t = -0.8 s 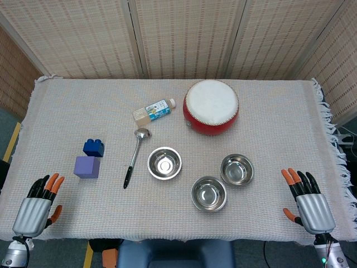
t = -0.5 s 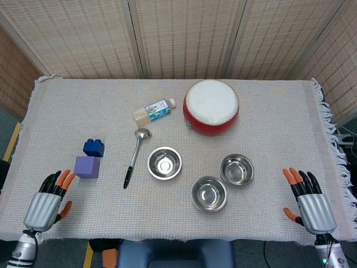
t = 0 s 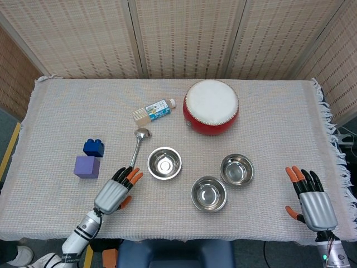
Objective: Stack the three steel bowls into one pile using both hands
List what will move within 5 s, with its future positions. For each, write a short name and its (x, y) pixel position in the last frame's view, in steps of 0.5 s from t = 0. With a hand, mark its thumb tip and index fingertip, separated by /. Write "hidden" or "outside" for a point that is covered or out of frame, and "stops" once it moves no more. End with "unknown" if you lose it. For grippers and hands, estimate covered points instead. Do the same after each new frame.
steel bowl: (165, 163) (165, 163) (175, 169) (188, 177) (207, 189) (209, 193) stops
steel bowl: (237, 170) (237, 170) (237, 170) (237, 170) (237, 170) (237, 170) (237, 170) (237, 170) (230, 168) (210, 180) (205, 191)
left robot hand: (131, 197)/(142, 174) (148, 184)/(160, 166) (162, 182)/(170, 164) (178, 183)/(185, 166) (199, 194)/(207, 178) (185, 200)/(202, 180) (127, 182)/(138, 159) (95, 180)/(102, 155) (87, 178)/(93, 154) (84, 177)/(89, 153) (85, 177)/(90, 152)
right robot hand: (286, 207)/(287, 167) (287, 206)/(287, 167) (288, 207)/(289, 168) (290, 208)/(292, 168) (295, 205)/(300, 165) (293, 206)/(297, 165) (282, 205)/(280, 166) (254, 194)/(248, 168) (235, 182)/(230, 162) (214, 190)/(208, 171) (218, 204)/(205, 183)

